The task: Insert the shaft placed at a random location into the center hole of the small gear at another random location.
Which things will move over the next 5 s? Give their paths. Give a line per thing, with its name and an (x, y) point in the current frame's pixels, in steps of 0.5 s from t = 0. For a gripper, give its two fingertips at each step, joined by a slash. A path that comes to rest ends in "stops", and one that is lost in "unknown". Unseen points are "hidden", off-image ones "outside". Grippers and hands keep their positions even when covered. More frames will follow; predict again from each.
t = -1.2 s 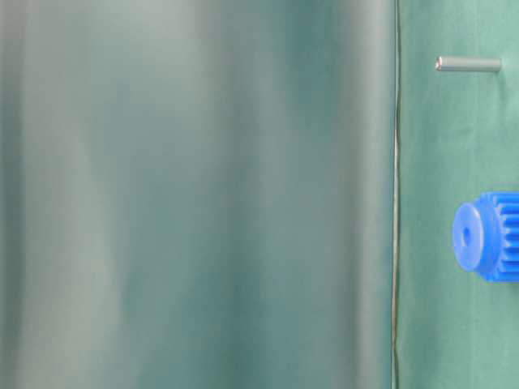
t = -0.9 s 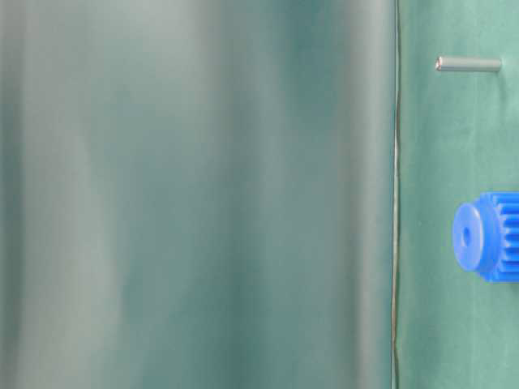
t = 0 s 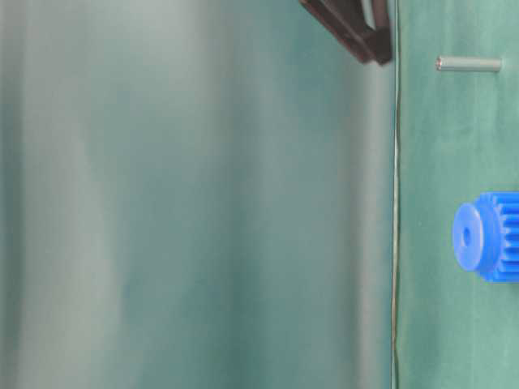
silver metal shaft: (469, 64) (468, 64) (466, 63) (435, 100) (405, 138) (398, 209) (408, 242) (423, 239) (447, 237) (461, 235) (488, 235)
black robot gripper: (384, 62)/(366, 60) (427, 74)/(412, 70) (443, 73)/(440, 70) (411, 110)/(409, 106) (379, 147)/(377, 144) (369, 218)/(367, 215) (377, 253)/(375, 250) (392, 249)/(390, 246) (416, 248)/(414, 245) (430, 245)/(428, 242) (458, 245)/(457, 241)

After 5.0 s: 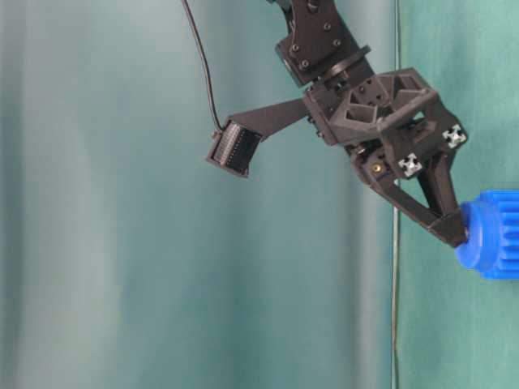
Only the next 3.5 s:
black robot gripper: (458, 245)/(457, 241) (455, 247)/(445, 242) (415, 246)/(394, 235) (335, 193)/(320, 183) (312, 138)/(306, 128) (290, 83)/(293, 72) (277, 49)/(285, 39) (277, 49)/(285, 39)

